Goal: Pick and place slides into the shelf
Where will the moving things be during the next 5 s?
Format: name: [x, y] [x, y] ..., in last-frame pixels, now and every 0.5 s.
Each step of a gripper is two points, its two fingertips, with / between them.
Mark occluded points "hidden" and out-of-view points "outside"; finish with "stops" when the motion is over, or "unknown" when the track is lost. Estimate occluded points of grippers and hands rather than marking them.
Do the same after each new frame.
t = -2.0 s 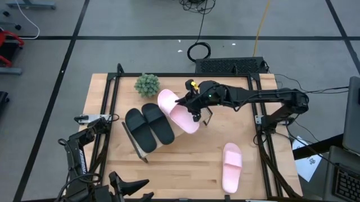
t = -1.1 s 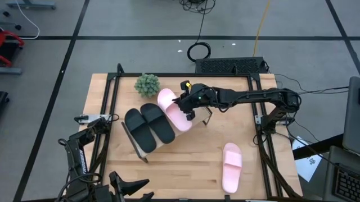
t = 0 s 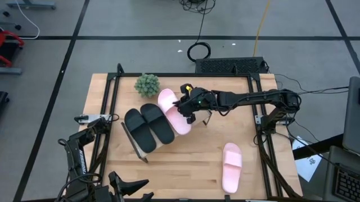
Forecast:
robot's left gripper: [149, 181]/[154, 193] [149, 181]/[154, 193] [149, 180]/[154, 193] [149, 180]/[154, 193] [149, 180]/[154, 193] [149, 181]/[154, 193] [148, 181]/[154, 193] [148, 181]/[153, 194] [147, 183]/[152, 196] [145, 186]/[149, 199] [143, 188]/outside
robot's right gripper: [173, 104]/[172, 104] [173, 104]/[173, 104] [174, 106]/[173, 105] [174, 107]/[173, 103] [174, 108]/[173, 102] [177, 109]/[176, 100] [216, 139]/[214, 130] [237, 170]/[235, 161] [234, 174]/[233, 165] [234, 169]/[233, 161] [236, 158]/[237, 151]

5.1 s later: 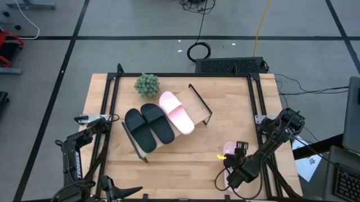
pink slide sandal: [233, 167] [238, 158] [226, 146] [204, 116] [196, 103] [193, 102] stops
robot's left gripper: [143, 188]/outside [143, 188]/outside [144, 187]/[148, 201] [149, 181]/[154, 195] [156, 172]/[162, 184] [158, 168]/[165, 180] [158, 168]/[165, 180] [158, 169]/[165, 180] [157, 170]/[164, 182] [156, 172]/[162, 184] [154, 174]/[160, 187]
robot's right gripper: [237, 156]/[238, 149] [239, 147]/[240, 147] [223, 130]/[223, 130] [198, 96]/[198, 96] [192, 91]/[192, 91] [187, 90]/[187, 90] [188, 89]/[188, 89] [188, 90]/[188, 90] [187, 92]/[187, 91] [186, 90]/[186, 88] [187, 90]/[186, 86]

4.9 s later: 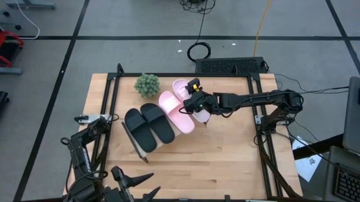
robot's right gripper: [187, 90]/[186, 86] [188, 94]/[186, 89] [187, 90]/[186, 85] [187, 88]/[185, 83] [185, 91]/[184, 86] [188, 93]/[186, 87] [189, 95]/[187, 90] [190, 97]/[188, 92] [192, 99]/[190, 93] [193, 95]/[193, 89] [190, 89]/[190, 86]

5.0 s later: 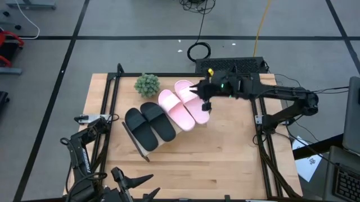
robot's left gripper: [154, 175]/[160, 188] [158, 169]/[165, 181] [158, 169]/[165, 180] stops
robot's right gripper: [190, 89]/[190, 86] [190, 88]/[190, 88] [184, 89]/[184, 89] [183, 90]/[183, 90] [182, 91]/[182, 91] [181, 94]/[181, 94] [185, 93]/[185, 93] [179, 95]/[179, 95] [191, 82]/[191, 82] [196, 88]/[196, 88] [193, 91]/[193, 91]

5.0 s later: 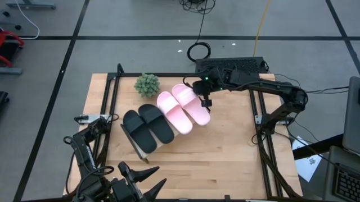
pink slide sandal: [191, 104] [186, 111] stops
robot's left gripper: [160, 167]/[167, 178] [160, 167]/[167, 178] [160, 167]/[167, 178] [153, 172]/[159, 184] [138, 160]/[142, 171] [132, 128]/[136, 136] [116, 94]/[119, 100] [115, 96]/[116, 102] [117, 101]/[116, 102] [122, 109]/[122, 110] [123, 107]/[123, 107]
robot's right gripper: [193, 91]/[193, 91] [189, 95]/[189, 95] [190, 84]/[190, 84] [209, 90]/[209, 90] [230, 118]/[230, 118] [214, 112]/[214, 112] [208, 86]/[208, 86] [222, 79]/[222, 79] [227, 87]/[227, 87] [227, 83]/[227, 83] [224, 82]/[224, 82]

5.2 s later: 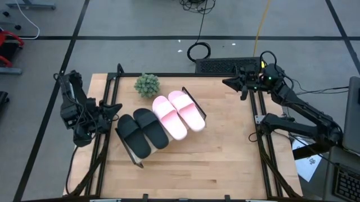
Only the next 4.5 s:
robot's left gripper: [123, 106]/[123, 106] [124, 99]/[125, 99] [120, 89]/[120, 89] [126, 103]/[126, 103] [124, 106]/[124, 106] [123, 108]/[123, 108] [127, 112]/[127, 112] [126, 110]/[126, 110] [129, 112]/[130, 112] [127, 104]/[127, 104]
robot's right gripper: [222, 81]/[222, 81] [220, 75]/[220, 75] [221, 80]/[221, 80] [223, 87]/[223, 87] [222, 90]/[222, 90] [217, 102]/[217, 102] [217, 107]/[217, 107] [221, 106]/[221, 106] stops

